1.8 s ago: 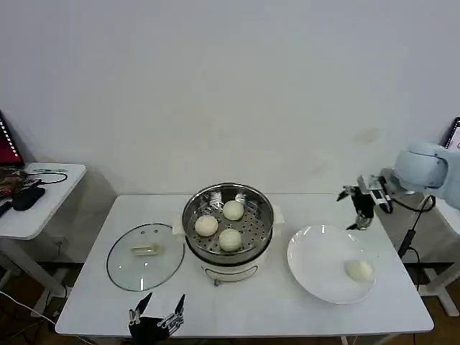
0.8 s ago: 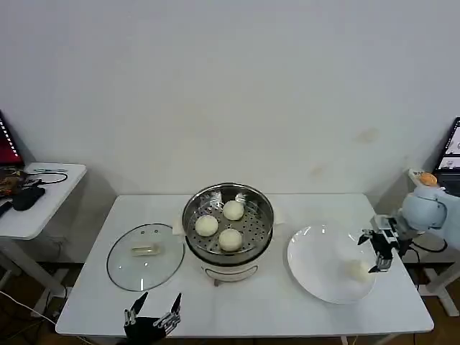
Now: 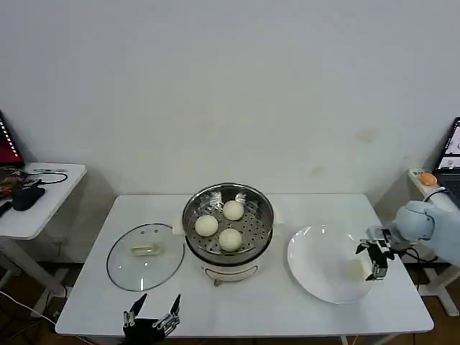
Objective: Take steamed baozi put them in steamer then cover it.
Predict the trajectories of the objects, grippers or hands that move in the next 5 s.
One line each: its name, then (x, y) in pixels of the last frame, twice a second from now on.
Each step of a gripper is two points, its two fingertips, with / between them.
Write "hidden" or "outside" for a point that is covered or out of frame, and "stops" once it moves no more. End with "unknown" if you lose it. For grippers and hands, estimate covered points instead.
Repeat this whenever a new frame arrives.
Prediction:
white baozi: (359, 270) (359, 270) (359, 270) (350, 256) (341, 241) (325, 223) (298, 205) (273, 202) (258, 204) (253, 209) (251, 217)
robot's left gripper: (149, 289)/(178, 290) (149, 289)/(178, 289) (149, 289)/(178, 290) (150, 289)/(179, 289) (152, 289)/(181, 290) (154, 290)/(183, 292) (156, 291)/(184, 294) stops
robot's right gripper: (362, 280)/(354, 258) (362, 282)/(356, 262) (363, 281)/(357, 264) (362, 278)/(357, 260) (350, 256)/(345, 238) (328, 231)/(324, 212) (298, 213)/(295, 194) (271, 208)/(271, 190) (257, 213)/(258, 194) (250, 219)/(251, 201) (249, 226)/(250, 209)

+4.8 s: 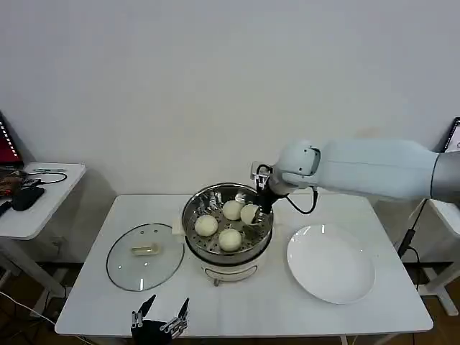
white baozi: (251, 214) (252, 220) (252, 224) stops
robot's left gripper: (158, 290)/(187, 293) (157, 290)/(186, 293) (157, 291)/(185, 293) (151, 288)/(180, 290) (141, 281)/(171, 281) (134, 275)/(164, 274) (127, 270)/(157, 270) (115, 270)/(145, 275) (111, 267)/(136, 280) (113, 257)/(129, 274) (113, 245)/(124, 261)
robot's right gripper: (250, 223)/(251, 206) (249, 230)/(251, 212) (247, 230)/(250, 208) (249, 219)/(253, 197) (253, 200)/(263, 179) (264, 183)/(279, 165) (287, 176)/(309, 163) (317, 206)/(343, 199) (334, 237)/(361, 231) (336, 255)/(363, 249) (334, 261)/(360, 255)

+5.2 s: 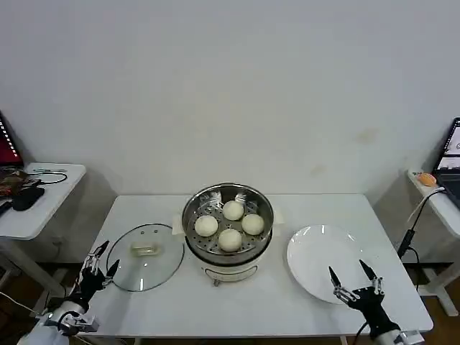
glass lid with cream handle: (145, 257) (145, 257) (145, 257) (145, 257) (145, 257) (145, 257) (145, 257) (144, 257) (139, 254) (129, 247) (121, 233)
robot's left gripper: (114, 243)/(123, 260) (121, 243)/(128, 260) (131, 242)/(137, 258) (135, 236)/(141, 252) (139, 233)/(145, 249) (146, 234)/(150, 245) (149, 240)/(150, 243) (149, 244)/(149, 244) (144, 239)/(144, 240) (134, 232)/(134, 232) (125, 216)/(125, 216)
robot's right gripper: (332, 262)/(357, 257) (333, 265)/(359, 260) (334, 268)/(359, 263) (331, 272)/(356, 267) (330, 275)/(355, 269) (331, 278)/(356, 272) (334, 279)/(359, 273) (337, 279)/(363, 273) (335, 278)/(361, 272) stops

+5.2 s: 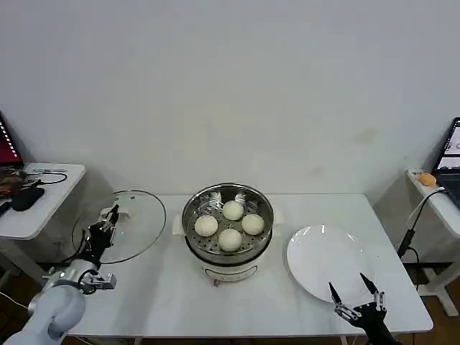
glass lid with cream handle: (119, 226) (124, 221) (139, 217) (153, 213) (170, 208) (188, 207) (202, 207) (215, 209) (226, 211) (228, 214) (228, 216)
robot's left gripper: (123, 209)/(123, 209) (128, 203)/(128, 203) (137, 199)/(137, 199) (154, 196)/(154, 196) (173, 190)/(173, 190) (192, 189)/(192, 189) (205, 188)/(205, 188) (220, 189)/(220, 189) (232, 193)/(232, 193) (235, 195)/(235, 195) (237, 198)/(237, 198)

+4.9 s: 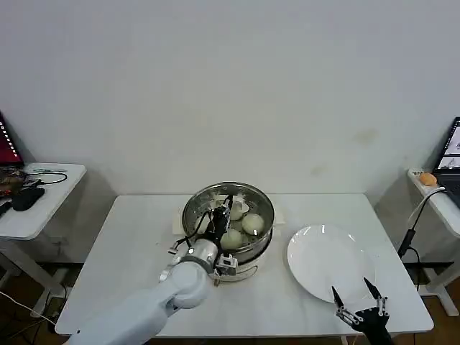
robot's left gripper: (236, 198)/(236, 198) (235, 198)/(235, 198) (237, 200)/(237, 200) (234, 191)/(235, 210) (225, 189)/(228, 208) (197, 183)/(210, 206) (164, 188)/(190, 201) (116, 204)/(143, 205) (107, 240)/(132, 239) (113, 250)/(138, 250) (120, 253)/(145, 254)
robot's right gripper: (334, 282)/(361, 275) (335, 282)/(362, 275) (337, 282)/(364, 276) (338, 283)/(365, 276) (338, 283)/(365, 276) (337, 281)/(364, 274) (338, 275)/(364, 267) (342, 273)/(368, 267) (352, 268)/(377, 264) (355, 272)/(380, 268) (357, 271)/(381, 267)

